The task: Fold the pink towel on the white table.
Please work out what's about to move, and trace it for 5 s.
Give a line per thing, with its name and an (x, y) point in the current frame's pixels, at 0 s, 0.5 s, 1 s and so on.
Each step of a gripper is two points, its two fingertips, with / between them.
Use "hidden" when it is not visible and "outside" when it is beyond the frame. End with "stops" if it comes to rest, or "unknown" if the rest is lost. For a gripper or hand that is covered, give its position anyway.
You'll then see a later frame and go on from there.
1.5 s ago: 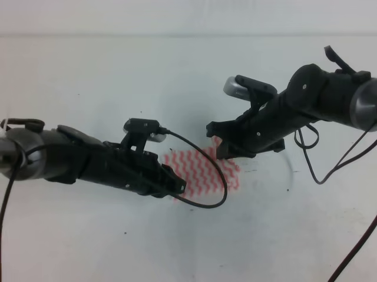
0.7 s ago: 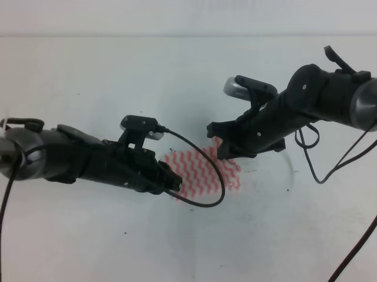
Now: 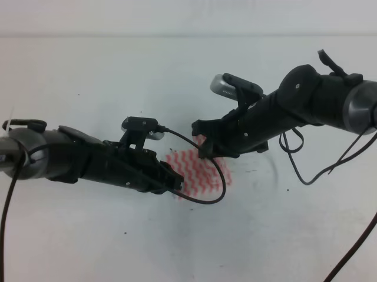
pink zigzag towel: (199, 173) (198, 173) (196, 174) (195, 174) (195, 175) (195, 176) (194, 178) stops
robot's left gripper: (179, 189)/(179, 189) (179, 189)/(179, 189) (179, 190)/(179, 190) (180, 189)/(180, 189) (172, 173)/(172, 173) (170, 163)/(170, 163) (177, 184)/(177, 184) (174, 180)/(174, 180) (146, 150)/(146, 150) (147, 152)/(147, 152) (154, 151)/(154, 151)
robot's right gripper: (200, 150)/(200, 150) (198, 155)/(198, 155) (193, 158)/(194, 159) (188, 155)/(189, 155) (190, 168)/(190, 168) (189, 168)/(190, 168) (189, 172)/(189, 172) (170, 168)/(191, 172) (190, 181)/(192, 182) (188, 198)/(188, 198) (194, 197)/(194, 197)

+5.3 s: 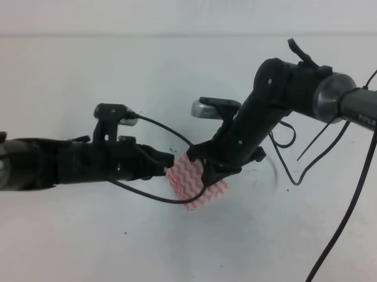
pink zigzag towel: (196, 179) (198, 179) (197, 179) (196, 179) (196, 179) (196, 179) (196, 179) (196, 179) (201, 186) (202, 187) (204, 188)
robot's left gripper: (173, 162)/(173, 162) (182, 164)/(182, 164) (176, 183)/(177, 183) (188, 187)/(188, 187) (184, 192)/(184, 192) (184, 178)/(184, 178) (203, 149)/(203, 149) (201, 153)/(202, 153) (215, 164)/(215, 164) (219, 152)/(219, 152) (209, 186)/(209, 186)
robot's right gripper: (204, 182)/(205, 182) (214, 180)/(214, 180) (216, 181)/(216, 181) (216, 181)/(216, 181) (220, 186)/(220, 186) (221, 190)/(221, 190) (239, 151)/(239, 151) (242, 147)/(242, 147) stops

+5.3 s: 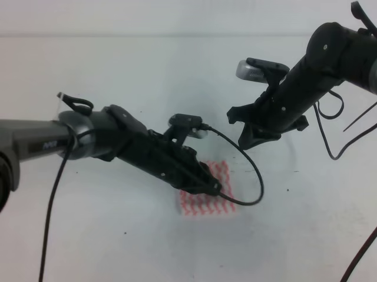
pink zigzag towel: (206, 188) (210, 189) (215, 189) stops
robot's left gripper: (216, 193)/(216, 193) (225, 191)/(225, 191) (206, 127)/(206, 127) (89, 110)/(89, 110) (2, 204)/(3, 204) outside outside outside outside outside outside
robot's right gripper: (241, 147)/(241, 147) (241, 147)/(241, 147) (257, 123)/(257, 123) (330, 108)/(330, 108) outside outside outside outside outside stops

